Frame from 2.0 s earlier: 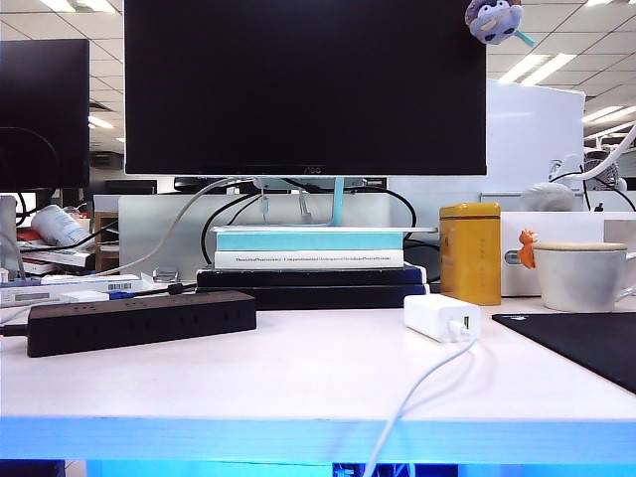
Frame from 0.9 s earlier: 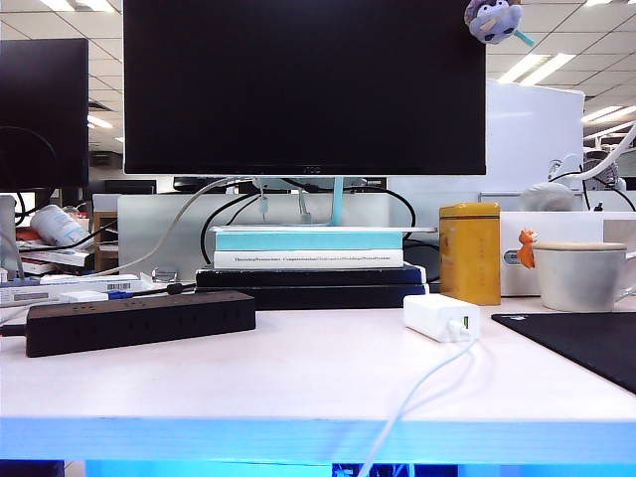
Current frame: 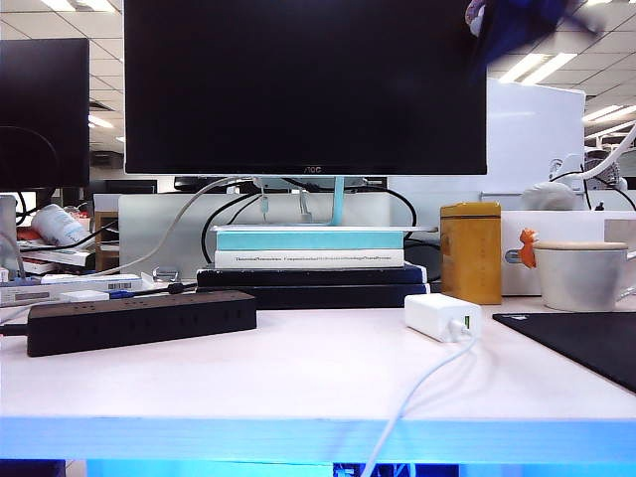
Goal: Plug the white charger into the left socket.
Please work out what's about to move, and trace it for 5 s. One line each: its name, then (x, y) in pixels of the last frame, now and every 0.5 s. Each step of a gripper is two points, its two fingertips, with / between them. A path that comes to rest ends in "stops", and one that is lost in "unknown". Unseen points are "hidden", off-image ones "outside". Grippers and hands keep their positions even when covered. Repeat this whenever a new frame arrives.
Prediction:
white charger: (442, 318) (442, 318) (442, 318) (442, 318) (428, 314) (388, 296) (269, 127) (265, 113) (256, 62) (242, 40) (226, 22)
robot's left gripper: outside outside outside outside outside outside outside (184, 23)/(194, 35) (201, 23)/(216, 63) (215, 3)/(221, 58) outside/(229, 49)
robot's right gripper: (471, 84)/(471, 84) (414, 222)/(477, 240) (405, 273)/(472, 281) (417, 311)/(484, 308) (431, 330)/(470, 328) (366, 299)/(400, 315) (256, 110)/(265, 146) (253, 94)/(258, 123) (248, 40)/(249, 68) (234, 11)/(233, 39) outside/(217, 23)

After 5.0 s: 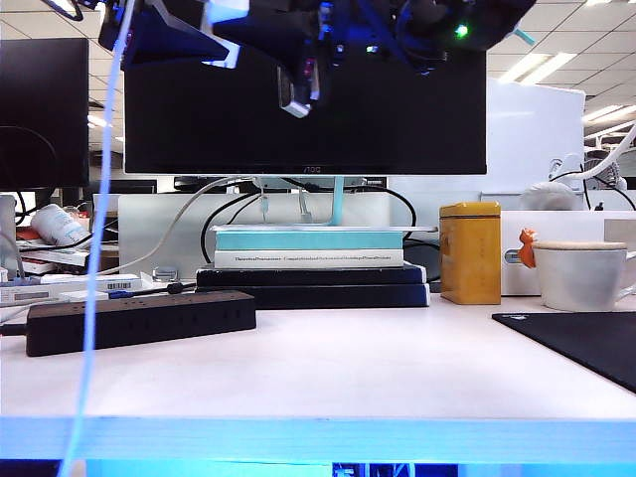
white charger: (226, 22) (210, 16) (215, 13) (218, 14) (219, 14) (221, 14) (222, 24) (209, 72) (189, 146) (171, 207) (174, 226)
robot's left gripper: outside/(229, 49) outside/(229, 49) outside/(229, 49) (221, 9)/(224, 38) (221, 13)/(225, 40) (221, 17)/(228, 34) (221, 39)/(235, 36) (215, 89)/(226, 79) (190, 165)/(196, 152) (189, 248)/(195, 237) (183, 252)/(188, 244)
robot's right gripper: outside/(216, 23) outside/(202, 16) outside/(210, 12) outside/(211, 14) outside/(210, 32) outside/(249, 33) outside/(303, 34) outside/(303, 26) stops

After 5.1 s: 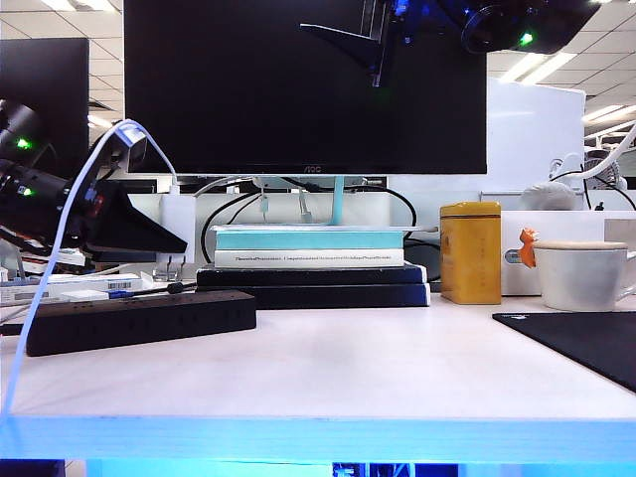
white charger: (177, 229) (186, 243) (191, 248) (182, 252) (181, 222) (201, 132) (197, 69) (199, 45) (203, 37) (207, 29) (206, 27)
robot's left gripper: (183, 255)/(188, 249) (184, 271)/(190, 268) (196, 275)/(203, 272) (185, 279)/(194, 276) (179, 283)/(190, 279) (213, 157)/(216, 127) (212, 96)/(208, 56) (220, 55)/(212, 14) (230, 64)/(231, 34) (225, 50)/(226, 18) (227, 49)/(227, 17)
robot's right gripper: outside/(303, 25) outside/(303, 25) outside/(303, 25) outside/(303, 25) outside/(302, 25) outside outside (241, 20)/(241, 20) (228, 17)/(228, 17) (228, 27)/(228, 27) (233, 14)/(233, 14)

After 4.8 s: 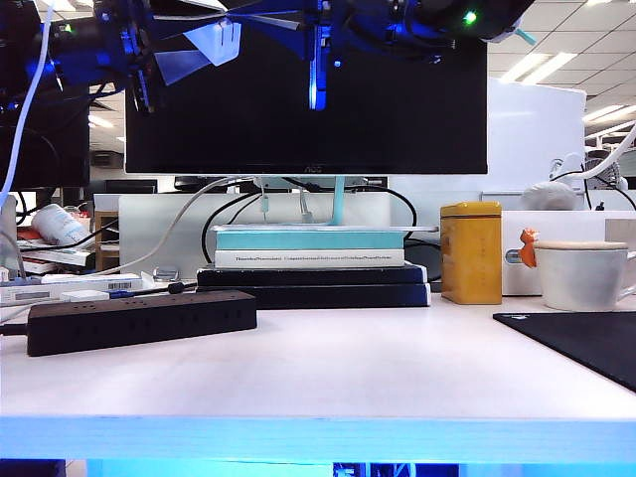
white charger: (207, 27) (206, 26) (207, 18) (199, 75) (183, 215) (182, 228) (182, 245) (181, 252) stops
robot's left gripper: (226, 49)/(226, 17) (227, 50)/(226, 18) (225, 6)/outside (214, 125)/(216, 103) (189, 258)/(197, 250) (187, 251)/(195, 246) (187, 271)/(195, 266) (183, 282)/(192, 278) (183, 283)/(192, 281) stops
robot's right gripper: (231, 16)/(231, 16) (232, 24)/(233, 24) (239, 73)/(239, 73) (275, 26)/(275, 27) (276, 13)/(276, 13) (276, 12)/(276, 12) (276, 11)/(276, 12) (276, 11)/(276, 12) (279, 67)/(279, 68) (259, 167)/(260, 167) (216, 169)/(216, 169)

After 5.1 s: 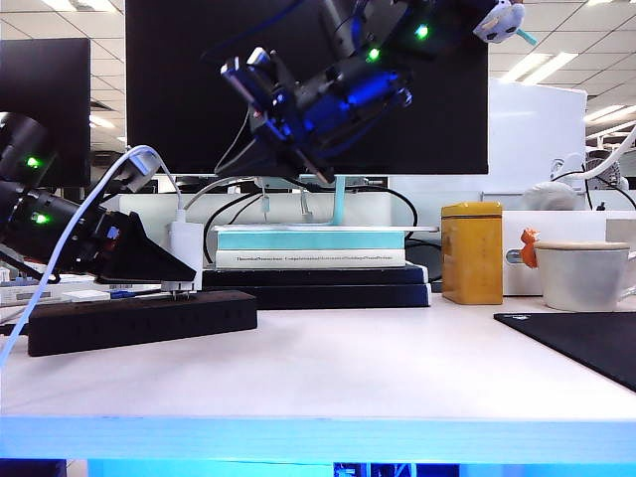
robot's left gripper: (184, 284)/(193, 284) (184, 285)/(192, 284) (184, 285)/(192, 285) (183, 286)/(192, 285) (182, 288)/(190, 287) (182, 293)/(191, 293) (180, 293)/(189, 295) (170, 298)/(180, 300) (170, 298)/(180, 300) (160, 299)/(177, 298) (139, 286)/(164, 283)
robot's right gripper: (215, 172)/(216, 172) (189, 208)/(190, 209) (188, 219)/(188, 219) (171, 223)/(171, 224) (173, 228)/(173, 228) (175, 233)/(176, 233) (177, 238)/(178, 238) (163, 242)/(163, 242) (163, 243)/(163, 243) (181, 311)/(181, 311) (176, 239)/(176, 239)

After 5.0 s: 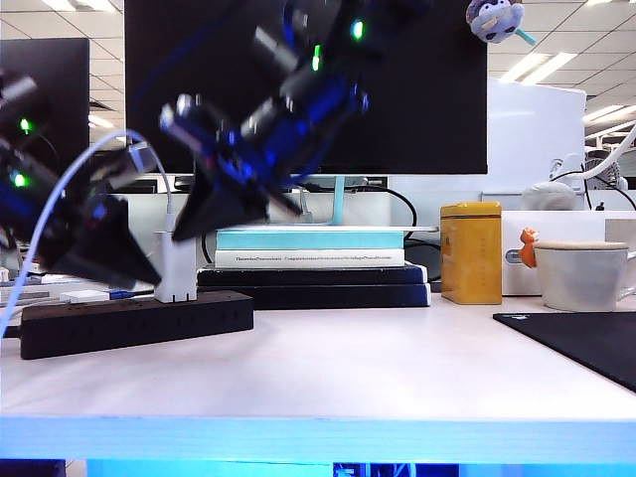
robot's left gripper: (139, 286)/(164, 282) (132, 201)/(136, 201) (71, 144)/(72, 144) (22, 20)/(24, 19) outside outside outside outside stops
robot's right gripper: (176, 238)/(176, 238) (205, 163)/(206, 163) (256, 53)/(257, 53) outside outside outside (555, 215)/(555, 215) (606, 329)/(606, 329) (607, 331)/(607, 331) (605, 291)/(606, 291) outside

